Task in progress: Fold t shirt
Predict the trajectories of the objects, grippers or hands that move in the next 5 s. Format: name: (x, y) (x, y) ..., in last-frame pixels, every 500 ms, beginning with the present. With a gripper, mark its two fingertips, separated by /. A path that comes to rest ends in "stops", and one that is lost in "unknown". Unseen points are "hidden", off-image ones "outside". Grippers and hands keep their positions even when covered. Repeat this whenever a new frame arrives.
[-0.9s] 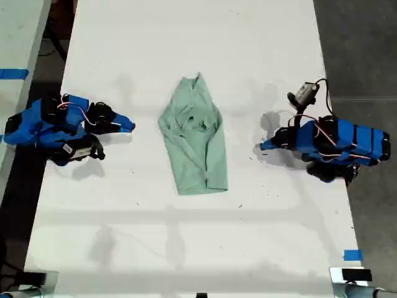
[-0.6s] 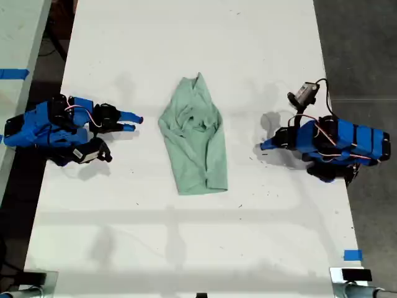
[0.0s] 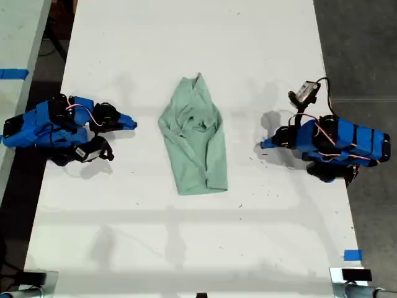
green t-shirt: (195, 138) (195, 138) (195, 138) (195, 138) (194, 138) (194, 138) (194, 138) (192, 136) (192, 116) (193, 110) (193, 109)
robot's left gripper: (135, 128)/(135, 128) (135, 142)/(135, 142) (173, 159)/(184, 158) (172, 174)/(182, 174) (179, 175)/(179, 175) (178, 174)/(178, 174) (177, 174)/(177, 174) (181, 173)/(182, 173) (177, 117)/(177, 117) (166, 97)/(168, 97) (163, 97)/(180, 91)
robot's right gripper: (266, 148)/(265, 148) (261, 157)/(259, 157) (231, 169)/(218, 170) (232, 169)/(217, 169) (229, 179)/(213, 181) (229, 185)/(217, 186) (227, 186)/(221, 186) (223, 180)/(222, 180) (202, 124)/(201, 124) (211, 91)/(211, 90) (226, 95)/(207, 90)

